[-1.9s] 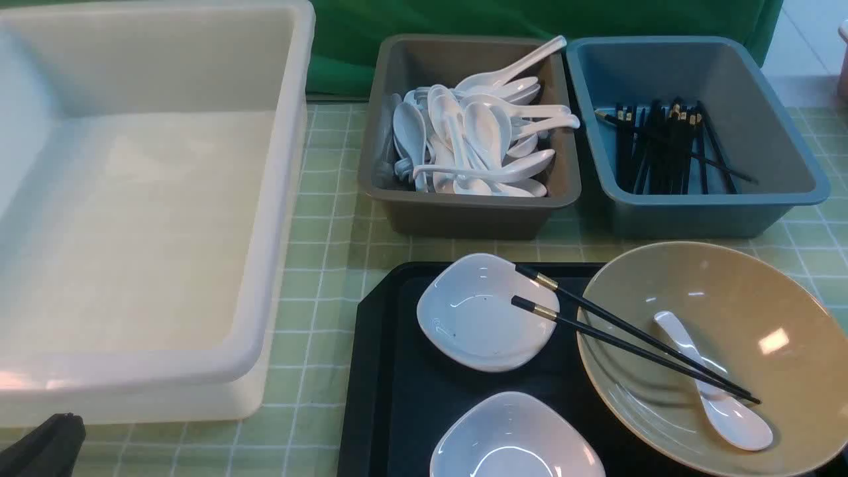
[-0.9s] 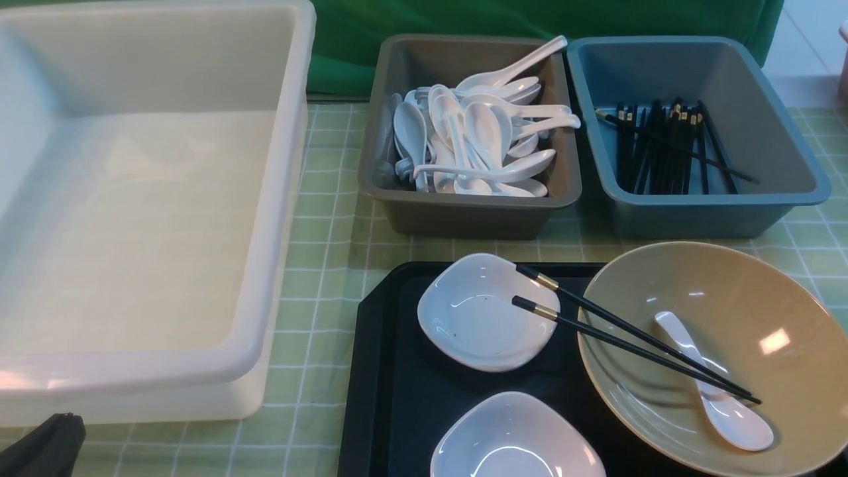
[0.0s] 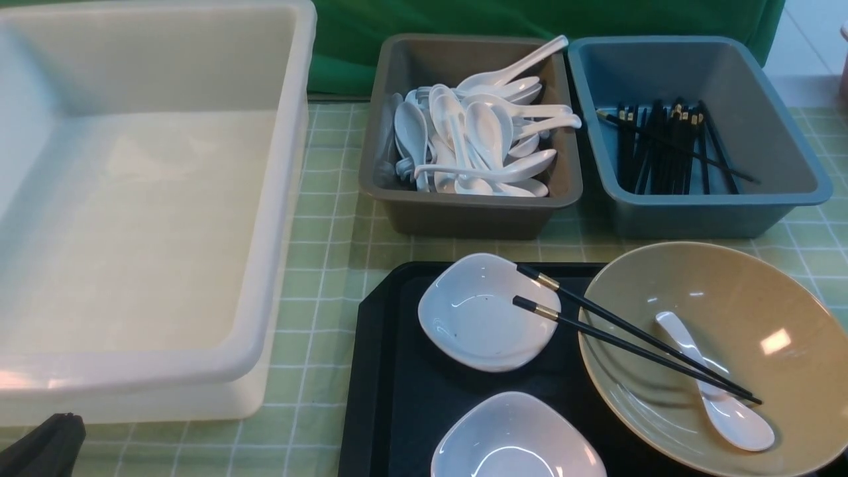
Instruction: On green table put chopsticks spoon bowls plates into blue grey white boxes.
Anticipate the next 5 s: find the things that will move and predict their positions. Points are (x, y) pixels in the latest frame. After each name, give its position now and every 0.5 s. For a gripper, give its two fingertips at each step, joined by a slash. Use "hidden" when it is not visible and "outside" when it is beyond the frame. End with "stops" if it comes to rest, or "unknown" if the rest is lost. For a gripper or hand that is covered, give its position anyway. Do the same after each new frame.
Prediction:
black chopstick with gold band: (637, 335) (637, 335) (637, 335) (637, 335) (637, 335) (637, 335) (637, 335) (637, 335) (644, 300) (661, 213) (678, 125)
black chopstick with gold band: (632, 347) (632, 347) (632, 347) (632, 347) (632, 347) (632, 347) (632, 347) (632, 347) (639, 311) (657, 219) (674, 128)
robot's left gripper: (68, 428)/(68, 428) (63, 426)/(63, 426) (8, 352)/(8, 352) outside outside outside (151, 241)/(151, 241) (318, 314)/(318, 314) (320, 321)/(320, 321) (320, 321)/(320, 321) (332, 308)/(332, 308)
robot's right gripper: outside outside outside outside outside outside outside (661, 324)/(673, 280) (639, 359)/(646, 324) (637, 311)/(638, 308) (679, 75)/(682, 75)

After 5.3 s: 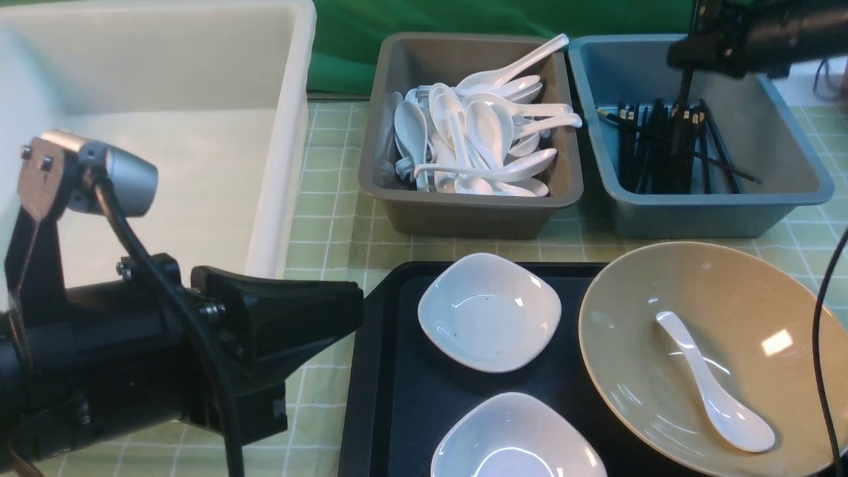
black chopstick with gold band: (688, 73) (681, 98) (675, 123) (669, 148) (669, 148) (669, 148) (669, 148) (669, 148) (669, 148) (669, 148) hidden
black chopstick with gold band: (685, 73) (676, 99) (667, 125) (659, 151) (659, 151) (659, 151) (659, 151) (659, 151) (659, 151) (659, 151) hidden
white soup spoon: (717, 387) (717, 387) (717, 387) (717, 387) (700, 298) (603, 166) (512, 107) (498, 143) stops
large tan bowl: (721, 359) (721, 359) (721, 359) (721, 359) (721, 359) (721, 359) (721, 359) (721, 359) (721, 359) (721, 359) (552, 292)
robot's left gripper: (354, 305)/(354, 305) (358, 316)/(358, 316) (328, 326)/(328, 326) (409, 423)/(409, 423) (421, 402)/(421, 402) (423, 398)/(423, 398) (421, 393)/(422, 393) (460, 361)/(486, 382) (548, 347)/(616, 366) (579, 331)/(602, 330) (553, 253)/(555, 252)
robot's right gripper: (690, 48)/(693, 50) (697, 44)/(725, 53) (673, 207)/(705, 190) (671, 342)/(707, 325) (677, 333)/(689, 328) (550, 25)/(561, 23) (522, 51)/(548, 45) outside (727, 253)/(764, 215) (834, 336)/outside (841, 329)/outside

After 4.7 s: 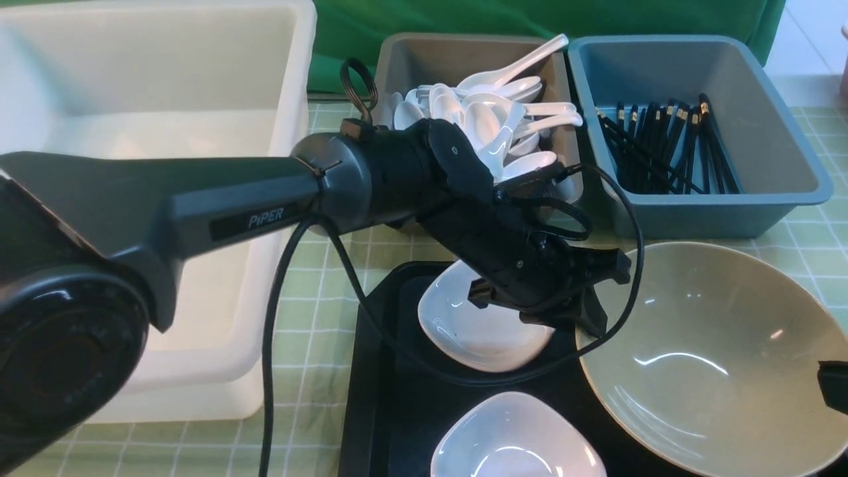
large tan bowl: (719, 360) (441, 247) (162, 134) (124, 244) (131, 266) (125, 271) stops
small white dish: (489, 311) (489, 311) (489, 311) (489, 311) (489, 311) (489, 311) (489, 311) (489, 311) (452, 293) (266, 202) (81, 111)
robot's left gripper: (598, 330)/(600, 330) (431, 150)/(433, 149) (48, 154)/(50, 152) outside (27, 294)/(34, 291) outside/(35, 234) (241, 172)/(305, 150) (410, 300)/(468, 300) (419, 315)/(467, 321) (425, 268)/(427, 268) (57, 61)/(59, 60)
robot's right gripper: (841, 336)/outside (839, 254)/outside (495, 190)/(496, 186) (423, 249)/(424, 245) (422, 248)/(424, 242) (483, 246)/(486, 238) (666, 341)/(668, 331) (686, 350)/(689, 337) (686, 352)/(690, 339) (685, 338)/(689, 322) (442, 200)/(448, 185)

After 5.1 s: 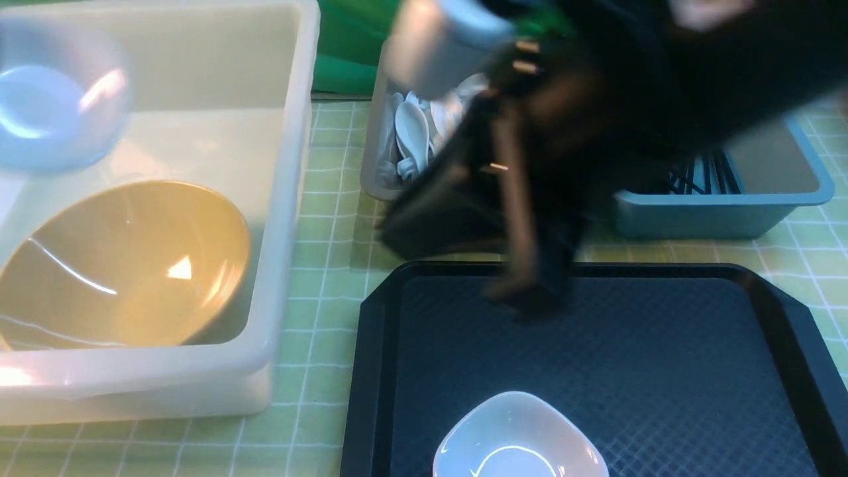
small white dish: (518, 460) (518, 460) (518, 460) (518, 460) (518, 460) (518, 460) (518, 460) (525, 464) (442, 337) (302, 138) hidden
robot's left gripper: outside outside outside outside outside outside (393, 342)/(450, 373) (474, 437)/(509, 467) (467, 334)/(468, 334) outside outside
robot's right gripper: (379, 188)/(385, 175) (314, 227)/(320, 213) (301, 270)/(308, 255) (301, 278)/(309, 263) (286, 279)/(295, 262) (415, 197)/(423, 175) (689, 355)/(692, 322) outside (765, 283)/(774, 245) (383, 190)/(393, 163) (272, 285)/(279, 253)

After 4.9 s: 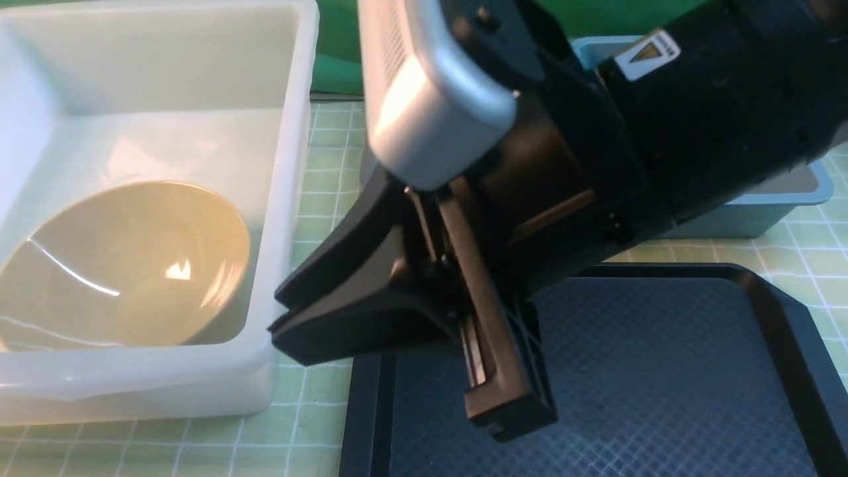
robot's left gripper: outside outside outside outside (227, 219)/(265, 224) (244, 461)/(244, 461) (219, 446)/(219, 446) (199, 471)/(199, 471) (100, 416)/(100, 416) (88, 430)/(88, 430) (65, 428)/(65, 428)
robot's right gripper: (274, 276)/(282, 244) (273, 306)/(280, 271) (285, 318)/(292, 279) (521, 149)/(535, 126) outside outside stops

